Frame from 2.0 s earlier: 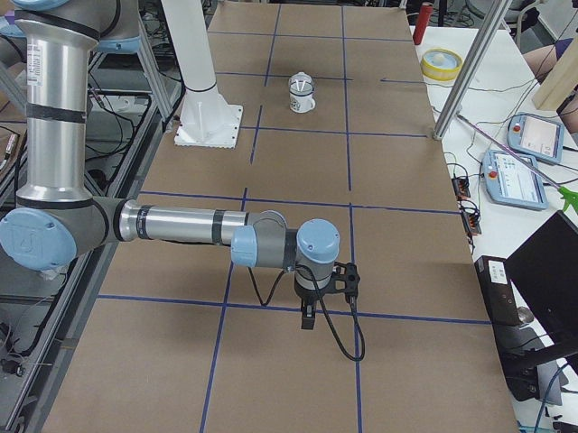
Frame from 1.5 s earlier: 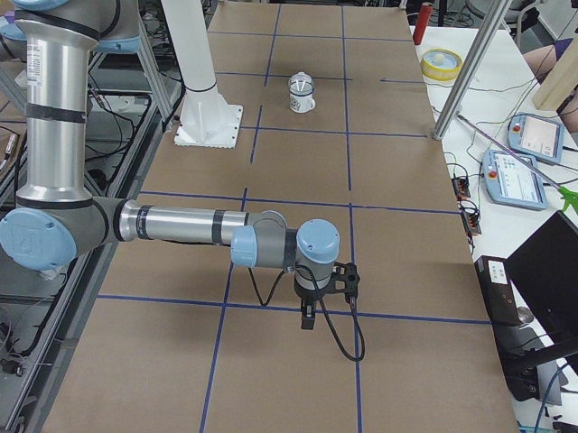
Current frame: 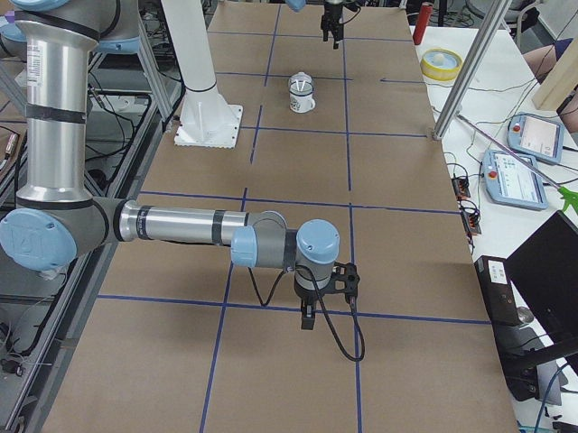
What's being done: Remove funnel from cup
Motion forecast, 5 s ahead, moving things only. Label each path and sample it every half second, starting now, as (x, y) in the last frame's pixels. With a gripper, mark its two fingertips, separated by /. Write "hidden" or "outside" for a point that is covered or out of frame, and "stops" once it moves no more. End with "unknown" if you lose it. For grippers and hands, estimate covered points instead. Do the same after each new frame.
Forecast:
clear glass funnel: (301, 88) (301, 88) (301, 88) (300, 86) (299, 84) (298, 81) (314, 74) (347, 63) (372, 69) (387, 79) (386, 85)
robot's left gripper: (324, 45)/(333, 52) (304, 70)/(314, 80) (304, 83)/(314, 92) (301, 88)/(309, 97) (302, 92)/(306, 97) (303, 93)/(304, 93) (315, 72)/(316, 72) (352, 59)/(352, 59) (386, 69)/(387, 69) (391, 76)/(392, 76) (387, 83)/(388, 83)

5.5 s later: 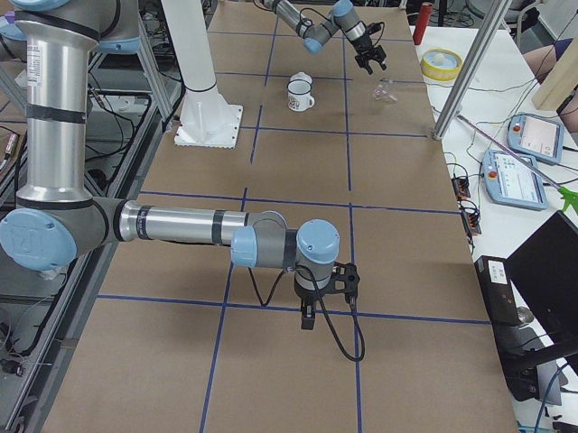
white cup lid: (301, 79) (301, 79) (301, 79) (301, 79) (301, 79) (301, 79) (301, 79) (301, 79) (301, 79) (308, 73) (320, 63)
robot's left gripper: (370, 77)/(381, 73) (339, 55)/(350, 59) (309, 61)/(317, 68) (291, 74)/(298, 81) (290, 75)/(297, 82) (292, 75)/(298, 82) (295, 74)/(300, 81) (298, 74)/(302, 80) (300, 77)/(303, 81) (302, 74)/(305, 78) (319, 58)/(323, 60)

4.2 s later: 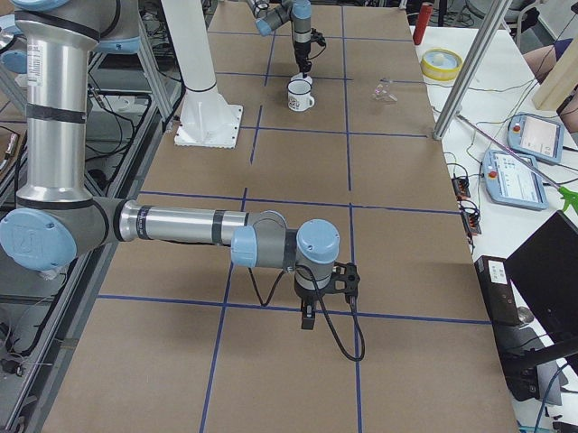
white cup lid: (301, 79) (314, 68) (320, 64) (315, 70) (308, 78) (303, 83) stops
robot's left gripper: (300, 77)/(303, 81) (309, 67)/(312, 70) (319, 57)/(324, 60) (311, 71)/(316, 73) (304, 77)/(309, 80) (301, 79)/(306, 82) (299, 79)/(303, 82) (296, 80)/(301, 84) (295, 79)/(302, 84) (303, 68)/(312, 75) (325, 38)/(332, 47)

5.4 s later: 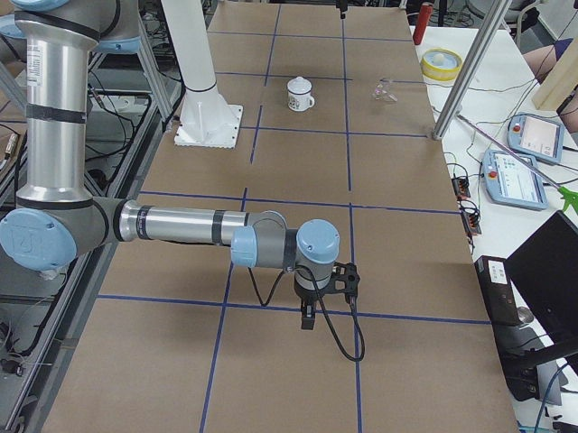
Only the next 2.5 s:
robot's left gripper: (336, 12)/(340, 22) outside outside stops

